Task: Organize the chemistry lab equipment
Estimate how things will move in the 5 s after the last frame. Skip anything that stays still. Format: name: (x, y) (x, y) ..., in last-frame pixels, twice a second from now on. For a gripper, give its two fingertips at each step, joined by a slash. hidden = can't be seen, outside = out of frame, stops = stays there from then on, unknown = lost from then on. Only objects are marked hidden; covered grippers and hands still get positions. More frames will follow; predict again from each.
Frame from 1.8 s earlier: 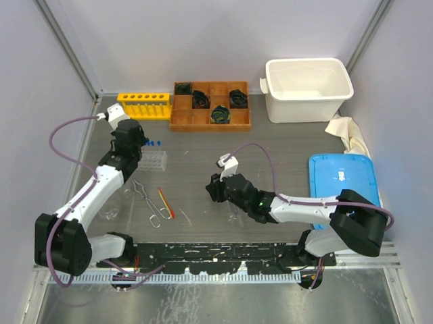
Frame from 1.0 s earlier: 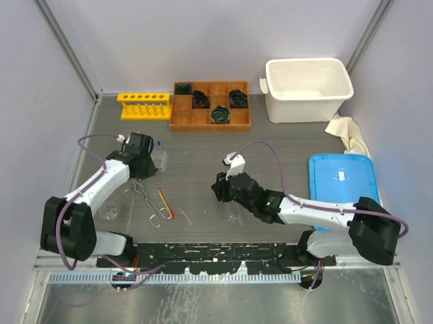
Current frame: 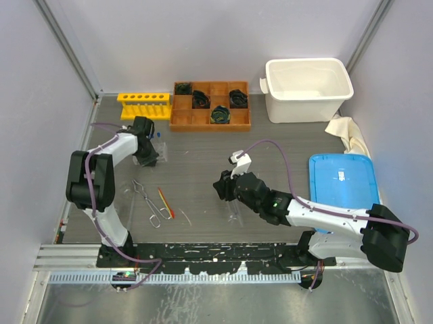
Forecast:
clear rack with blue-capped tubes: (150, 150) (150, 137) (150, 130) (150, 125) stops
robot's left gripper: (152, 165)/(153, 165) (149, 148)/(150, 148) (151, 140)/(152, 140) (143, 134)/(144, 133) (146, 133)/(146, 133) (148, 147)/(149, 147) (179, 156)/(182, 155) (164, 171)/(171, 170) (164, 176)/(171, 176) (168, 179)/(175, 178) (172, 179)/(178, 178)
robot's right gripper: (214, 184)/(221, 181) (215, 184)/(221, 181) (215, 184)/(222, 182) (215, 185)/(222, 183) (216, 185)/(222, 182) (217, 185)/(224, 182) (221, 167)/(238, 163) (253, 63)/(276, 68) (279, 74)/(289, 78) (288, 88)/(288, 88) (286, 105)/(286, 105)

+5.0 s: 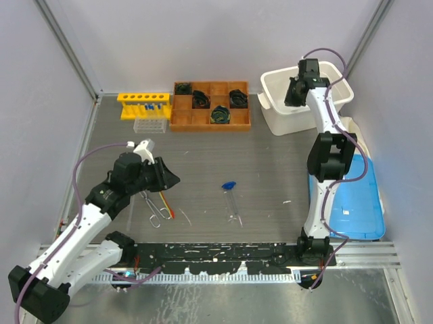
white plastic bin: (305, 97) (304, 98) (304, 100) (306, 106) (289, 109) (256, 111) (226, 129) (215, 138) (211, 140) (206, 141) (205, 141)
robot's left gripper: (173, 179)/(178, 178) (177, 180)/(183, 179) (175, 181)/(181, 180) (175, 184)/(181, 182) (174, 185)/(180, 184) (164, 184)/(170, 183) (146, 181)/(153, 180) (138, 182)/(144, 180) (133, 184)/(139, 181) (137, 181)/(143, 179) (143, 172)/(151, 170)
robot's right gripper: (286, 105)/(286, 105) (271, 112)/(282, 113) (265, 100)/(278, 98) (266, 104)/(270, 103) (247, 109)/(251, 108) (213, 116)/(217, 115) (179, 138)/(184, 137) (169, 151)/(173, 150) (165, 155)/(169, 154) (158, 159)/(170, 155) (218, 109)/(236, 108)

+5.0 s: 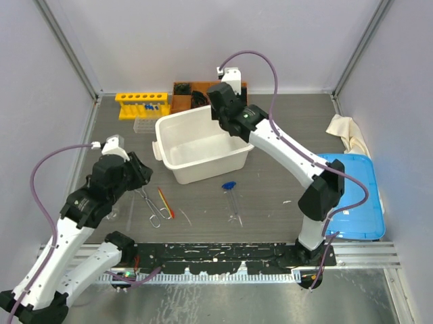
robot's left gripper: (144, 171)/(151, 169) (152, 161)/(160, 159) (155, 156)/(162, 154) (157, 156)/(164, 154) (155, 154)/(162, 152) (128, 163)/(135, 161) (115, 185)/(121, 183) (123, 143)/(130, 140) (125, 178)/(130, 174) (127, 187)/(132, 184) (122, 184)/(126, 180)
robot's right gripper: (220, 109)/(237, 108) (240, 108)/(256, 107) (243, 130)/(251, 129) (245, 136)/(251, 135) (241, 138)/(253, 137) (222, 136)/(234, 133) (205, 156)/(217, 151) (243, 101)/(256, 101) (247, 114)/(259, 114) (240, 115)/(251, 115) (246, 111)/(258, 111)

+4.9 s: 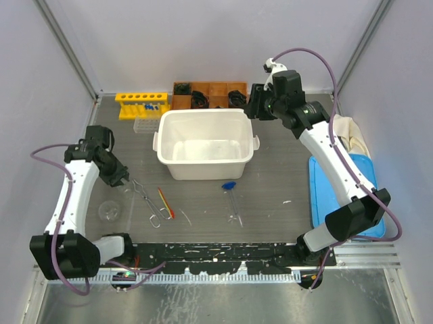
small glass jar: (124, 189) (124, 189) (124, 189) (124, 189) (124, 189) (124, 189) (124, 186) (124, 167) (129, 123) (156, 123) (185, 125)
robot's left gripper: (123, 183)/(127, 180) (122, 189)/(126, 185) (115, 192)/(118, 188) (115, 190)/(119, 186) (117, 189)/(121, 185) (119, 192)/(122, 188) (121, 190)/(122, 189) (116, 168)/(117, 167) (124, 123)/(125, 122) (161, 107)/(162, 106) (183, 121)/(184, 121)

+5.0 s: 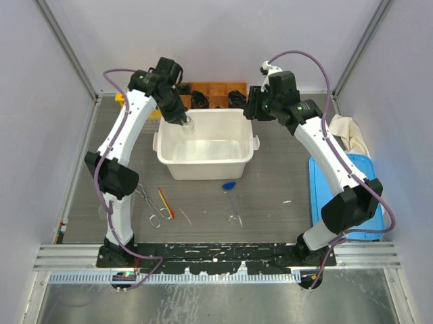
small glass jar: (187, 126) (183, 132) (186, 138) (188, 143) (190, 146) (196, 148) (209, 146) (217, 144) (220, 147) (223, 147) (226, 147)
robot's left gripper: (183, 123)/(184, 122) (180, 134)/(181, 133) (184, 135)/(185, 134) (183, 142)/(185, 141) (186, 143)/(187, 142) (191, 143)/(192, 142) (210, 139)/(212, 139) (215, 138)/(216, 138) (218, 145)/(220, 145) (220, 145)/(221, 145) (224, 144)/(225, 144)

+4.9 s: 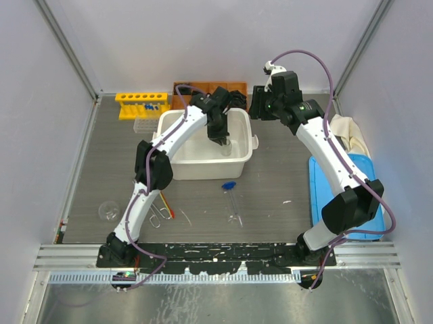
robot's left gripper: (224, 144)/(225, 144) (225, 141)/(227, 140) (225, 141)/(228, 141) (224, 141)/(229, 140) (221, 132)/(226, 131) (197, 122)/(203, 121) (138, 149)/(143, 146) (112, 186)/(116, 182) (103, 180)/(104, 175) (106, 181)/(107, 177) (107, 207)/(108, 204)
robot's right gripper: (250, 112)/(262, 112) (250, 113)/(262, 113) (250, 113)/(262, 113) (249, 114)/(261, 113) (249, 114)/(260, 114) (248, 115)/(260, 115) (248, 119)/(259, 119) (215, 128)/(226, 123) (190, 143)/(200, 135) (181, 147)/(191, 138) (209, 137)/(220, 130)

